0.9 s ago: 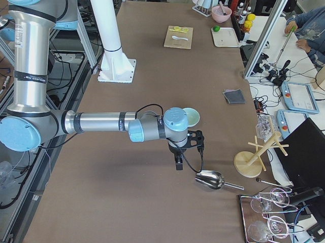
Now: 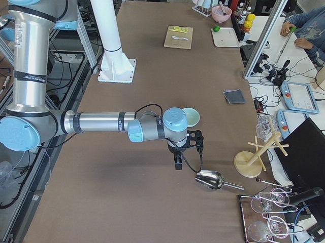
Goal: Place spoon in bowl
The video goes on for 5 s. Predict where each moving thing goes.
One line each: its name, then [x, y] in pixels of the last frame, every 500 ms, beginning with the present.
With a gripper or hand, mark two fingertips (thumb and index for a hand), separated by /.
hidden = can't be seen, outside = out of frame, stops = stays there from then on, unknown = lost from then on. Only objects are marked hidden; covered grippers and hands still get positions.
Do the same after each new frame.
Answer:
right gripper: [178, 170]/[178, 165] [179, 169]/[179, 165] [178, 169]/[178, 165] [177, 169]/[177, 165] [178, 165]/[178, 160] [180, 159]/[180, 154] [185, 142]/[185, 137] [189, 135]/[189, 130] [193, 133]/[193, 128] [191, 123]/[191, 120] [188, 98]/[188, 96]
left gripper: outside outside outside outside outside [183, 10]/[183, 8] [181, 20]/[181, 18] [180, 24]/[180, 22] [180, 27]/[180, 25] [178, 31]/[178, 29] [180, 35]/[180, 33]
hand on the right: [297, 40]/[295, 42] [292, 32]/[290, 35] [290, 29]/[288, 31] [290, 28]/[288, 30] [292, 27]/[290, 29] [293, 26]/[291, 27] [292, 27]/[290, 29] stops

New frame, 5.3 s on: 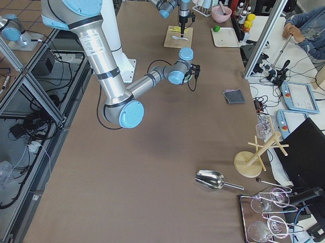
light green bowl: [183, 76] [177, 72] [173, 69] stops
white spoon: [179, 38] [179, 38] [178, 40] [175, 47] [172, 54] [171, 60] [173, 66] [176, 70] stops
right gripper: [186, 83]/[186, 81] [178, 79]/[178, 77] [174, 77]/[174, 75] [175, 82]/[175, 79] [176, 87]/[176, 84] [178, 92]/[178, 89] [179, 97]/[179, 94] [181, 105]/[181, 102] [187, 134]/[187, 130] [190, 153]/[190, 148] [189, 157]/[189, 152]
left gripper: [182, 38]/[182, 36] [182, 39]/[182, 37] [180, 41]/[180, 40] [177, 48]/[177, 47] [174, 55]/[174, 54] [174, 59]/[174, 58] [176, 59]/[176, 57] [179, 55]/[179, 53] [185, 30]/[185, 27] [188, 13]/[188, 11] [186, 10]/[186, 8]

